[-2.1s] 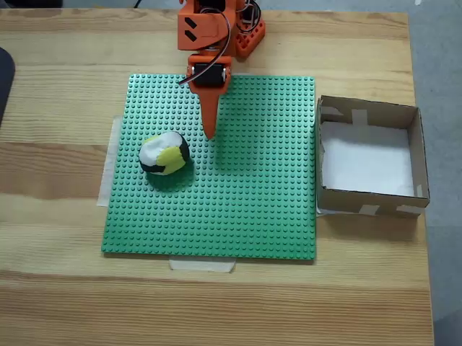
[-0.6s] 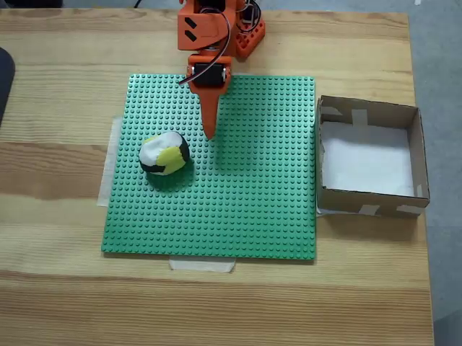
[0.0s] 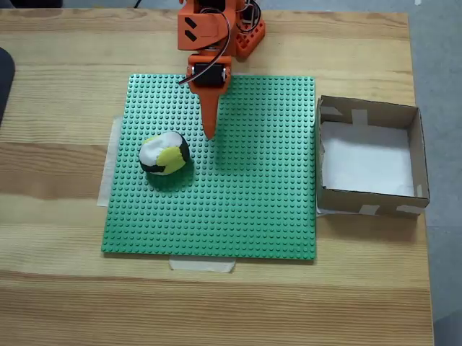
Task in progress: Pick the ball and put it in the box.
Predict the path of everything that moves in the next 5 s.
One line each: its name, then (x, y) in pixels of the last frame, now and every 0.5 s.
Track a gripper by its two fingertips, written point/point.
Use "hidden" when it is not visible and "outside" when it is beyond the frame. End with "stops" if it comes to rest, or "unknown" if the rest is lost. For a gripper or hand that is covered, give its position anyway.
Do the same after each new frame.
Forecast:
orange gripper: (209, 138)/(210, 136) (209, 138)/(210, 136) (209, 138)/(210, 136) (209, 138)/(210, 136) (209, 138)/(210, 136) (208, 137)/(208, 135) (199, 130)/(200, 128) (180, 128)/(181, 126) (159, 127)/(161, 125) (153, 137)/(164, 121) (147, 146)/(167, 117)

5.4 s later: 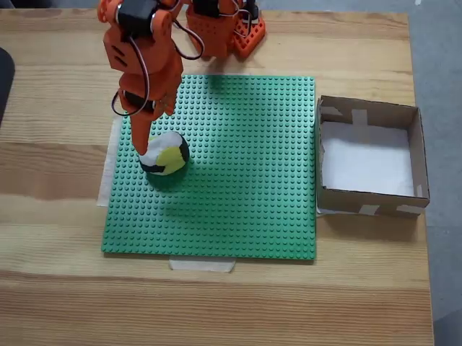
yellow, white and black ball: (164, 154) (164, 154) (164, 154) (164, 154) (165, 154) (165, 154) (164, 152) (177, 149) (198, 146) (219, 143) (278, 121)
orange gripper: (142, 154)/(170, 115) (143, 163)/(172, 123) (145, 168)/(173, 129) (148, 170)/(173, 133) (152, 170)/(173, 137) (154, 168)/(172, 139) (156, 160)/(169, 140) (171, 153)/(179, 138) (193, 148)/(198, 135) (215, 143)/(217, 132) (277, 122)/(275, 113)

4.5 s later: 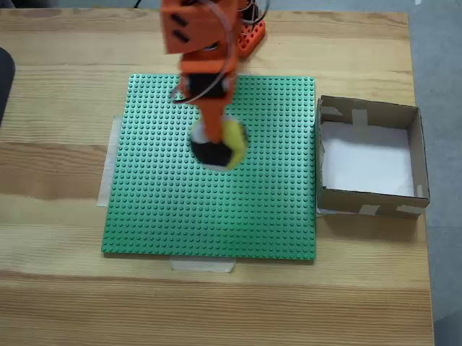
yellow, white and black ball: (219, 143) (278, 121) (338, 100) (350, 114) (363, 128) (375, 142) (374, 147) (373, 152) (372, 154) (370, 156) (369, 157)
orange gripper: (215, 143)/(217, 132) (277, 122)/(275, 113) (339, 101)/(334, 94) (352, 115)/(346, 107) (365, 129)/(359, 120) (378, 143)/(372, 133) (378, 148)/(371, 138) (377, 154)/(370, 144) (351, 148)/(345, 138) (308, 133)/(305, 126) (265, 118)/(264, 114)

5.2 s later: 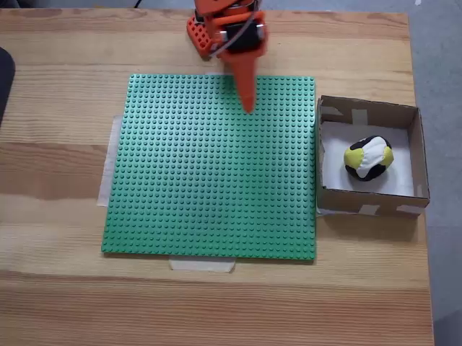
orange gripper: (248, 112)/(248, 110) (229, 119)/(229, 116) (218, 128)/(218, 126) (213, 137)/(214, 135) (208, 138)/(209, 136) stops

